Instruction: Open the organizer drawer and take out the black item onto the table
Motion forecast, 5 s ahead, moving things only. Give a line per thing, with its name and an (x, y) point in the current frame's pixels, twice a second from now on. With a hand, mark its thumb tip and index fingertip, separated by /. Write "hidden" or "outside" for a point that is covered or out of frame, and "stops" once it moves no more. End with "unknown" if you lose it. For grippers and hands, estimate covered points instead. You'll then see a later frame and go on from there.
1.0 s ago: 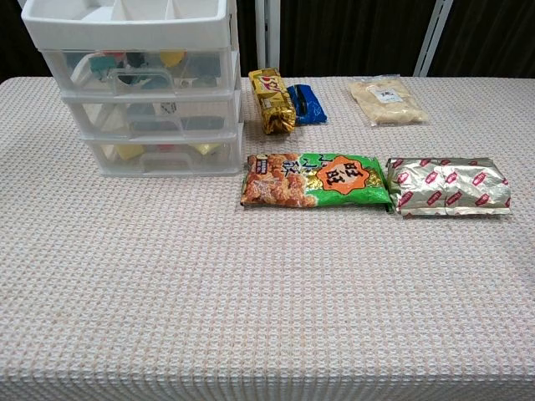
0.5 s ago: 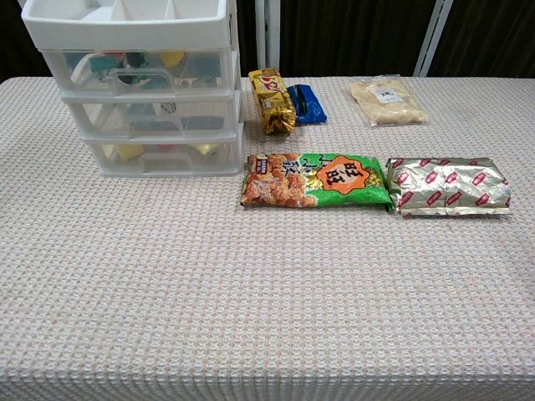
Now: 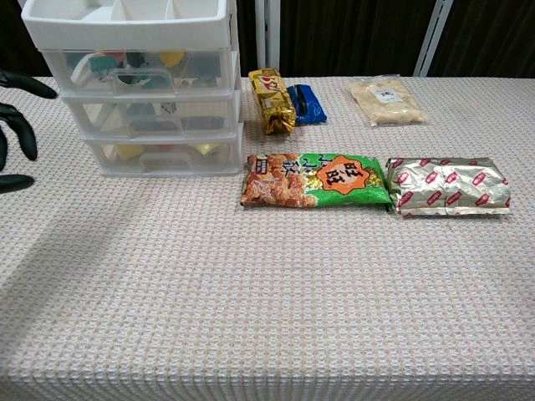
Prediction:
clear plastic drawer: (143, 62) (143, 62) (143, 62) (145, 59) (143, 61) (135, 71) (134, 74) (134, 74) (131, 78) (125, 90) (119, 102)
small black component: (132, 67) (132, 67) (132, 67) (135, 64) (133, 66) (125, 74) (123, 76) (123, 76) (120, 81) (113, 95) (107, 111)
yellow rubber duck: (172, 55) (172, 55) (172, 55) (174, 53) (173, 54) (168, 62) (169, 64) (171, 64) (167, 67) (161, 76) (159, 89)
small red cup: (115, 48) (115, 48) (115, 48) (116, 46) (115, 47) (109, 52) (108, 53) (108, 53) (103, 56) (93, 64) (84, 73)
teal binder clip: (103, 66) (103, 66) (103, 66) (104, 64) (103, 65) (95, 75) (94, 77) (94, 77) (90, 82) (81, 94) (71, 107)
five-fingered robot hand: (32, 180)/(55, 95) (142, 129)/(152, 95) (147, 107)/(150, 82) (158, 94)/(166, 75) (152, 92)/(164, 76) (140, 109)/(155, 91) (85, 134)/(108, 94) (42, 113)/(71, 60) (58, 109)/(87, 71) (45, 129)/(81, 96) (16, 146)/(67, 92)

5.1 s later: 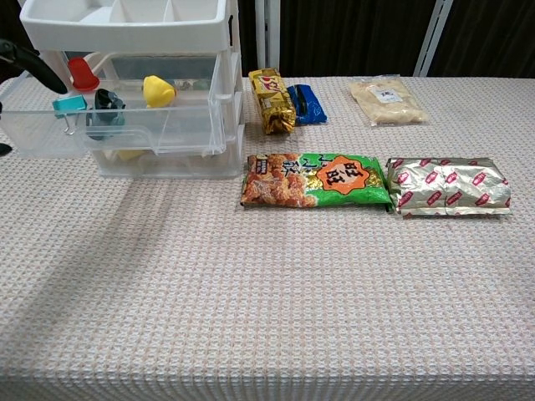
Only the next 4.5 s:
small black component: (105, 114) (105, 114) (105, 114) (105, 114) (100, 114) (99, 60) (164, 122) (254, 253) (278, 255) (281, 254)
five-fingered robot hand: (10, 150)/(64, 91) (23, 82)/(80, 39) (54, 100)/(123, 68) (67, 116)/(133, 93) (77, 117)/(124, 106) (82, 58)/(119, 48) (147, 117)/(185, 105) (225, 242)/(274, 221) (190, 232)/(289, 173) outside

